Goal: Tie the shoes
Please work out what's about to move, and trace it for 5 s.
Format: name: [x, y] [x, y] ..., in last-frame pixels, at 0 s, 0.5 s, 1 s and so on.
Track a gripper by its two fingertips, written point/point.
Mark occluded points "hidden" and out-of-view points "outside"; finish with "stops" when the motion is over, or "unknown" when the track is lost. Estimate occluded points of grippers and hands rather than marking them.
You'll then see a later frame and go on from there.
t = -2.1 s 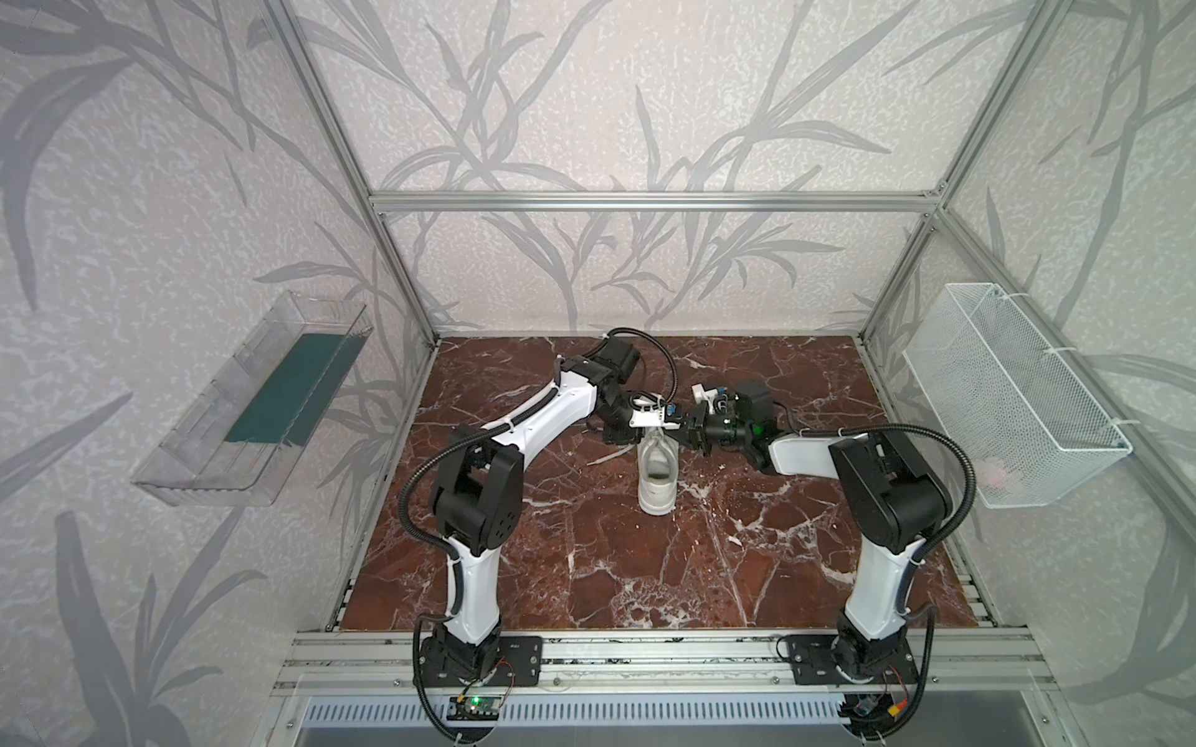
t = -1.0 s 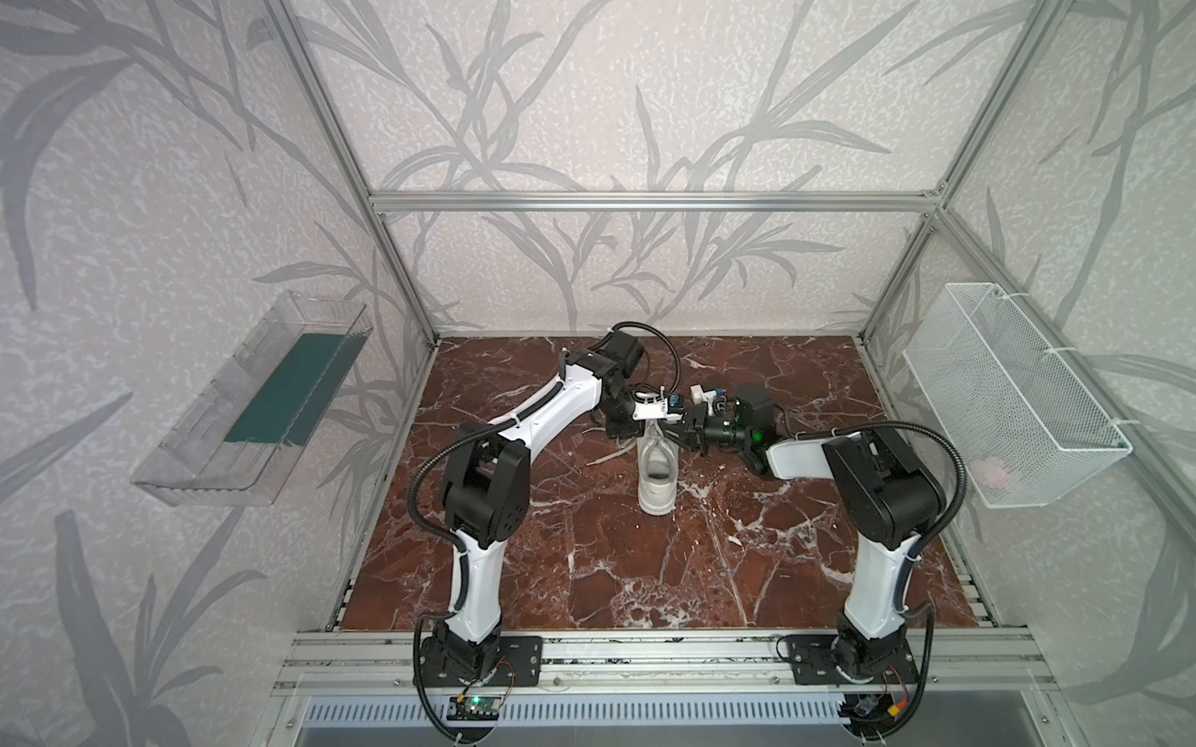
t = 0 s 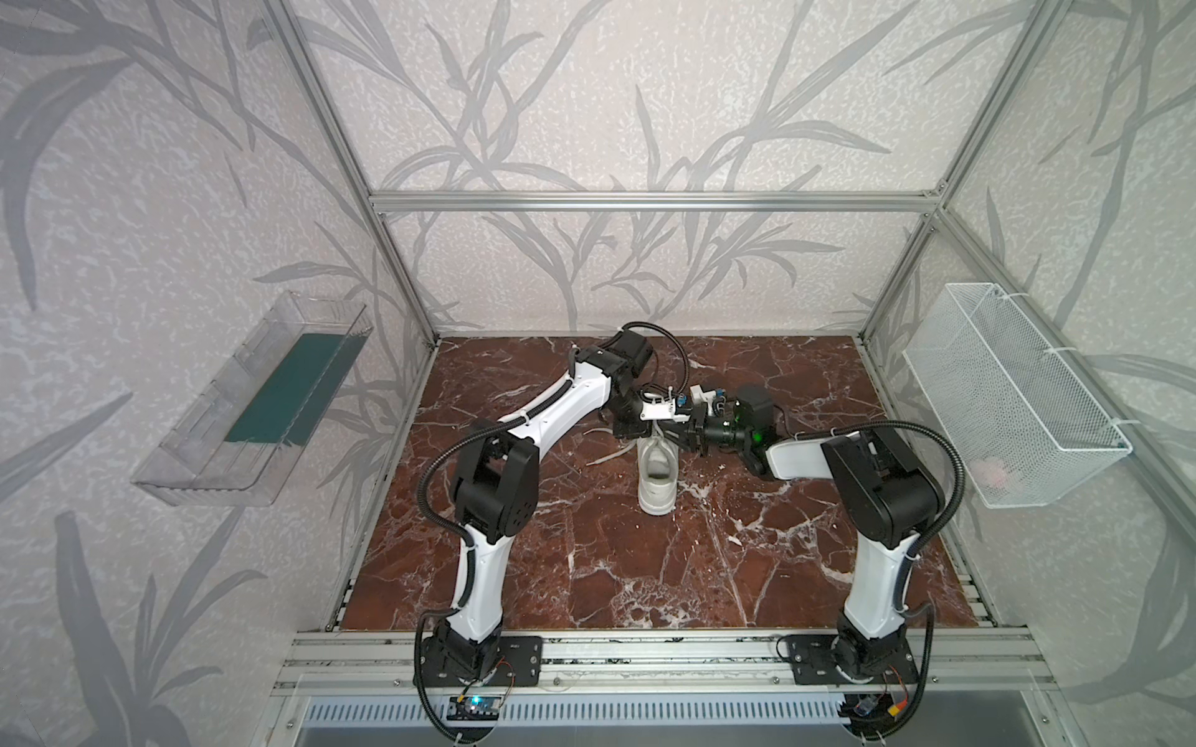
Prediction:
robot's left gripper: [651, 433]/[651, 433] [653, 434]/[653, 434] [654, 433]/[654, 433] [652, 429]/[652, 435] [649, 406]/[652, 420] [659, 379]/[668, 394] [632, 360]/[645, 369] [638, 389]/[651, 392] [645, 393]/[660, 394] [651, 401]/[666, 402] [661, 410]/[677, 413]

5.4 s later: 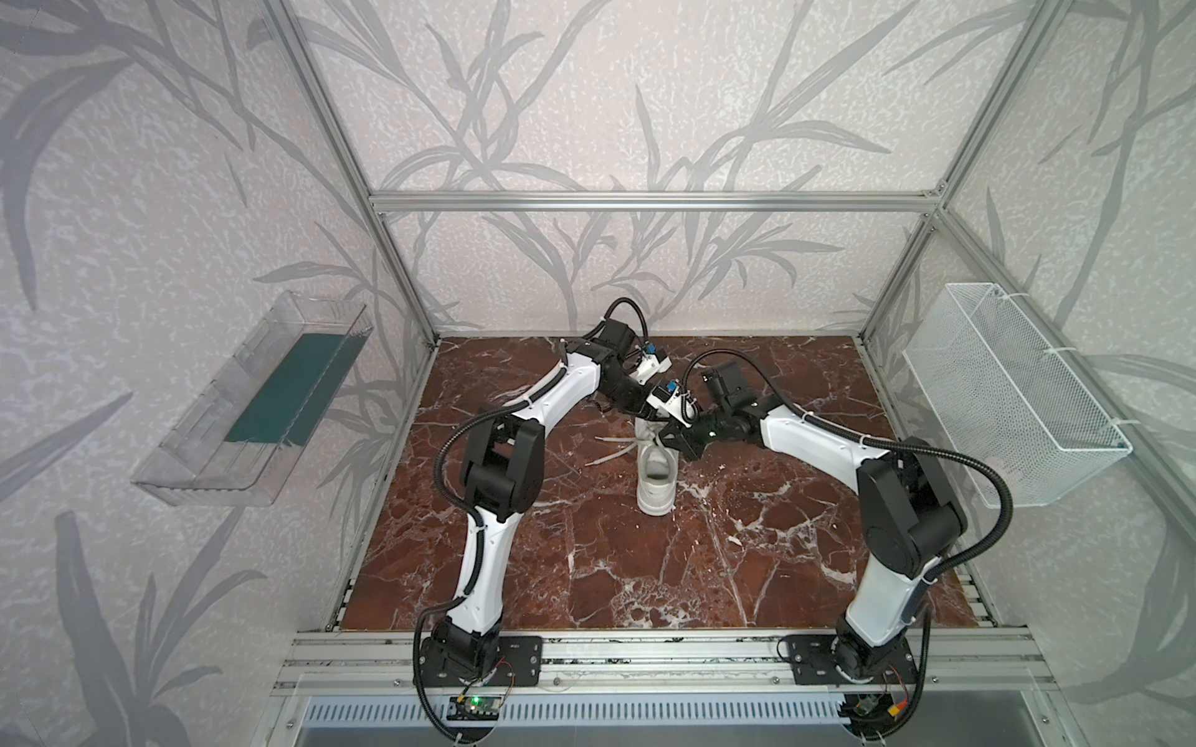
robot's left gripper: [656, 413]/[675, 418] [656, 417]/[672, 424] [661, 419]/[666, 421] [658, 412]/[658, 412] [655, 407]/[655, 407] [654, 401]/[654, 401] [647, 397]/[647, 397] [641, 396]/[641, 396] [635, 393]/[635, 393] [625, 399]/[625, 399] [614, 400]/[614, 400]
robot's right gripper: [654, 443]/[654, 443] [654, 442]/[654, 442] [653, 443]/[653, 442] [654, 444]/[654, 444] [659, 443]/[659, 443] [668, 439]/[668, 439] [680, 448]/[680, 448] [693, 450]/[694, 450] [704, 454]/[704, 454] [708, 456]/[708, 456] [715, 455]/[715, 455]

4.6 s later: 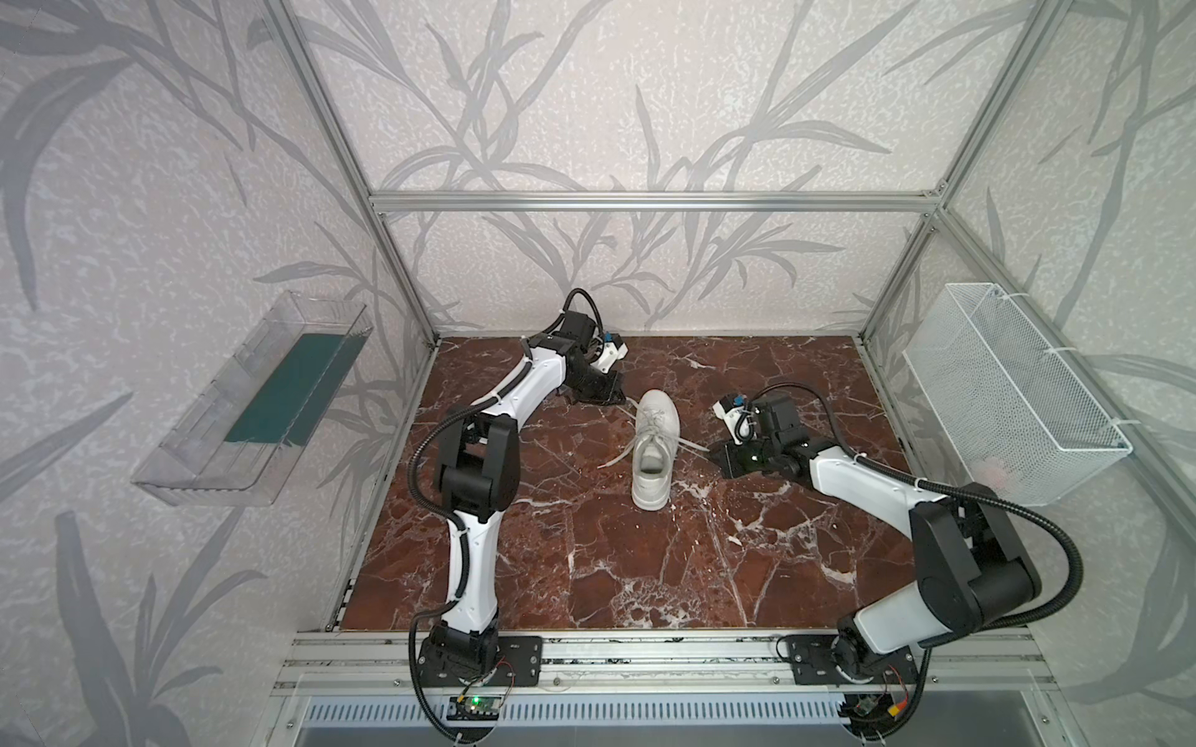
robot's left gripper: [624, 399]/[624, 399] [614, 401]/[614, 401] [610, 403]/[610, 403] [607, 408]/[607, 408] [604, 409]/[604, 409] [603, 410]/[603, 410] [601, 411]/[602, 411] [601, 412]/[601, 412] [601, 409]/[601, 409] [595, 402]/[607, 402] [589, 407]/[607, 409]
robot's right gripper: [709, 456]/[709, 456] [716, 454]/[716, 454] [721, 453]/[721, 453] [723, 452]/[723, 452] [724, 452]/[724, 452] [720, 453]/[720, 453] [726, 432]/[726, 432] [725, 434]/[725, 434] [724, 434]/[724, 434] [711, 432]/[720, 432] [714, 434]/[728, 434]

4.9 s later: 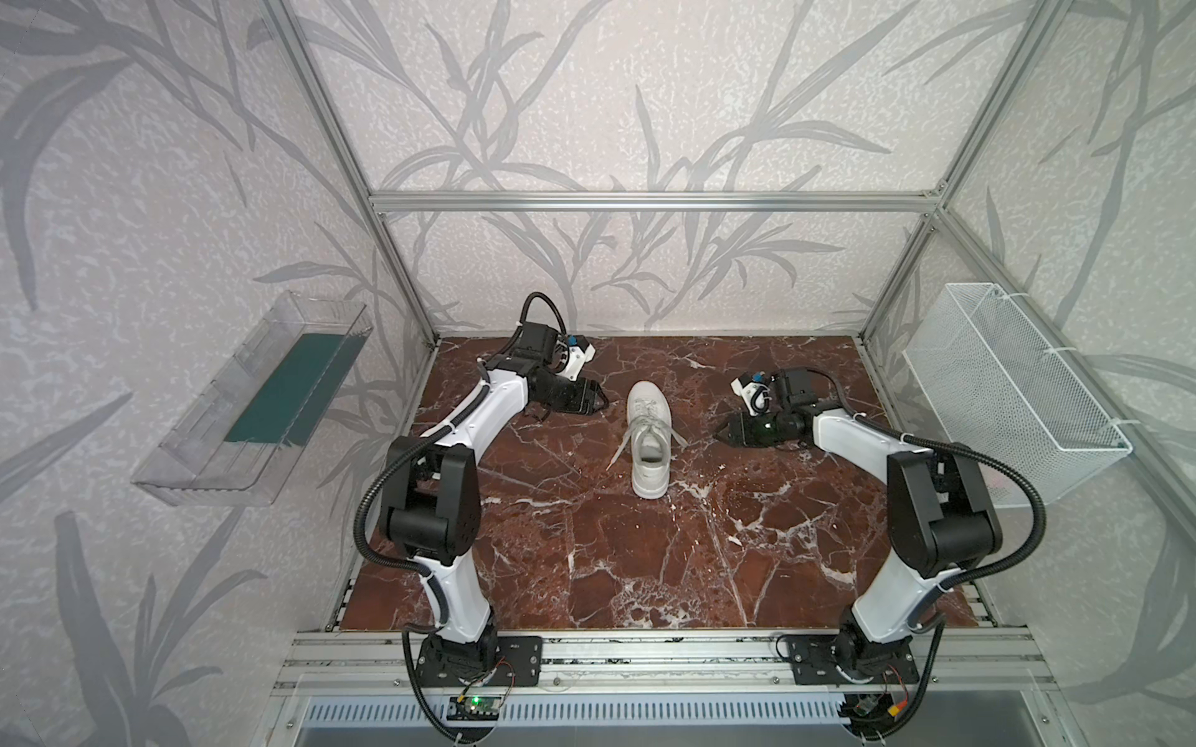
robot's left gripper: [588, 402]/[607, 403] [596, 440]/[615, 444] [599, 456]/[619, 461] [608, 457]/[622, 462] [611, 461]/[611, 462] [602, 429]/[602, 429] [595, 422]/[595, 422] [598, 437]/[598, 437] [604, 450]/[604, 450] stops
robot's right gripper: [714, 435]/[727, 435] [713, 420]/[727, 420] [713, 425]/[727, 424] [716, 429]/[730, 428] [717, 426]/[731, 425] [682, 423]/[694, 419] [662, 392]/[675, 389] [635, 393]/[648, 389] [629, 412]/[641, 405] stops

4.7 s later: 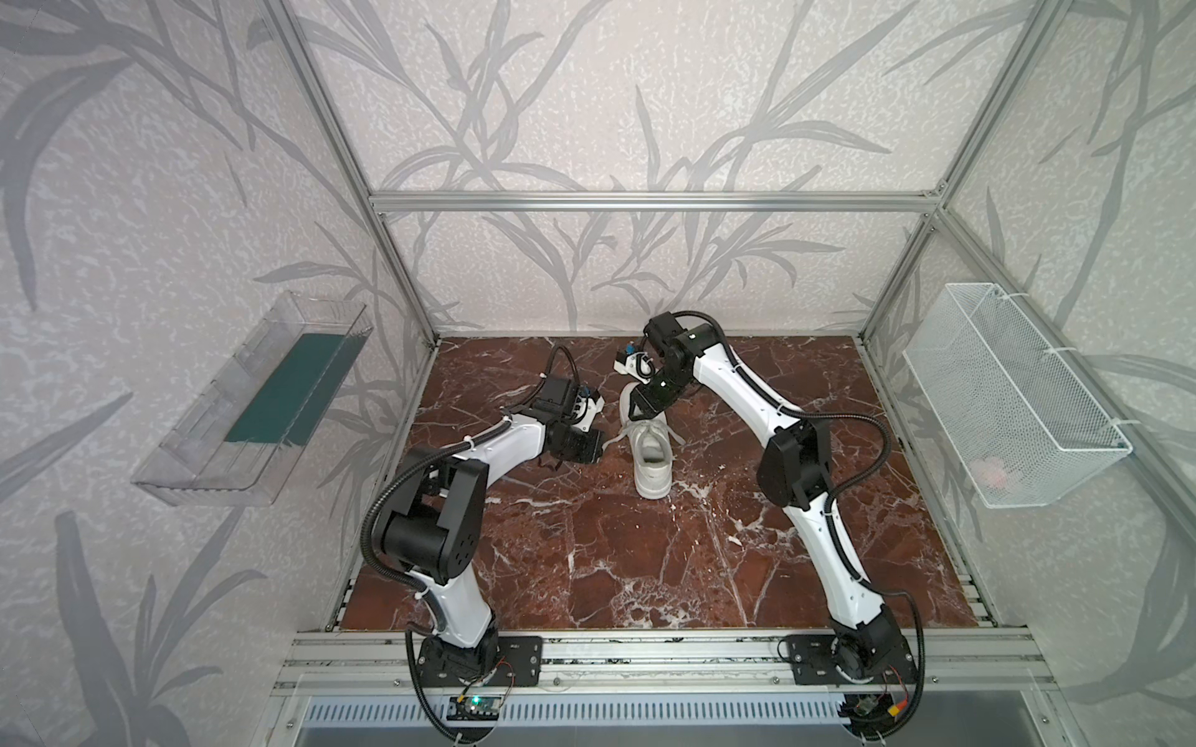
robot's left gripper: [603, 453]/[603, 453] [606, 456]/[606, 456] [604, 457]/[604, 457] [605, 451]/[605, 451] [610, 436]/[611, 436] [613, 419]/[613, 419] [616, 402]/[616, 402] [630, 387]/[630, 387] [642, 372]/[642, 372] [640, 371]/[644, 373] [614, 399]/[627, 406]
robot's right gripper: [629, 418]/[638, 412] [624, 421]/[633, 413] [627, 423]/[632, 419] [631, 422]/[631, 422] [630, 419]/[631, 419] [629, 420]/[629, 420] [628, 413]/[634, 409] [645, 400]/[654, 398] stops

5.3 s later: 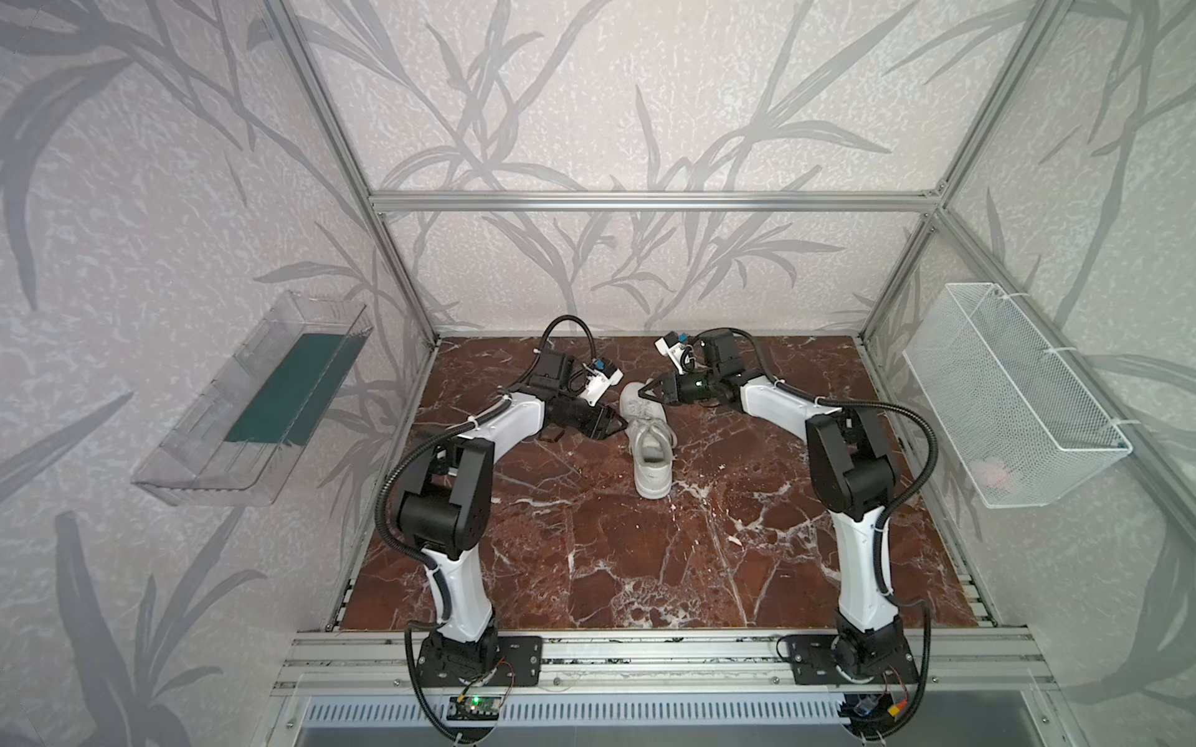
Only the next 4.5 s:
robot's left gripper: [613, 416]/[626, 424] [619, 411]/[630, 421] [626, 416]/[634, 427] [624, 426]/[624, 426] [613, 412]/[613, 412] [609, 419]/[609, 419] [605, 425]/[605, 425] [602, 426]/[602, 426] [602, 429]/[602, 429] [611, 434]/[611, 435]
robot's right gripper: [640, 393]/[640, 393] [642, 393]/[642, 393] [643, 392]/[643, 392] [646, 392]/[646, 392] [669, 393]/[669, 393] [684, 401]/[684, 401] [696, 398]/[696, 398] [704, 404]/[704, 404] stops

